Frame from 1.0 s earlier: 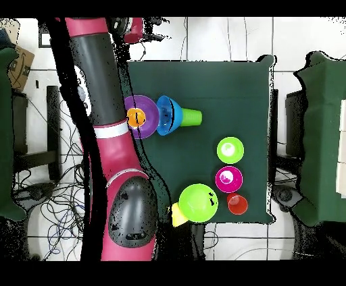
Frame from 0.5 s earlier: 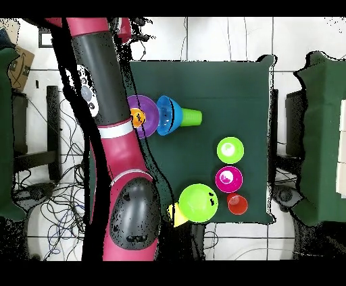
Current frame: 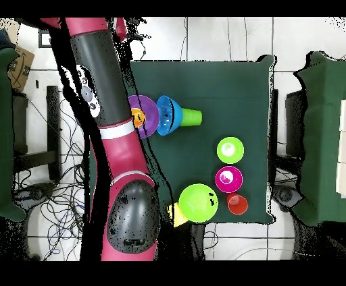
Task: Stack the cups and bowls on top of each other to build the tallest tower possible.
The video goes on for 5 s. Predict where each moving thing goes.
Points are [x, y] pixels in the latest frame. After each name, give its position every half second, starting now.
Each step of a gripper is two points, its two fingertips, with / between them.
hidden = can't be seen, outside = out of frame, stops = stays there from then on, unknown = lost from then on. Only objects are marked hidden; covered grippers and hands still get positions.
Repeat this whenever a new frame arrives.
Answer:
gripper: [141, 36]/[138, 24] [128, 38]/[124, 26] [108, 36]/[103, 23] [103, 29]/[98, 15] [101, 22]/[96, 7] [103, 14]/outside [119, 5]/outside outside outside [171, 1]/outside outside

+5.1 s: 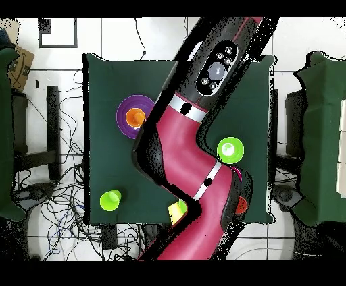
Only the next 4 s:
gripper: outside outside [181, 6]/outside [177, 7]/outside [170, 17]/[162, 3] [178, 39]/[169, 24] [183, 63]/[173, 47] [181, 78]/[171, 62] [189, 93]/[178, 79]

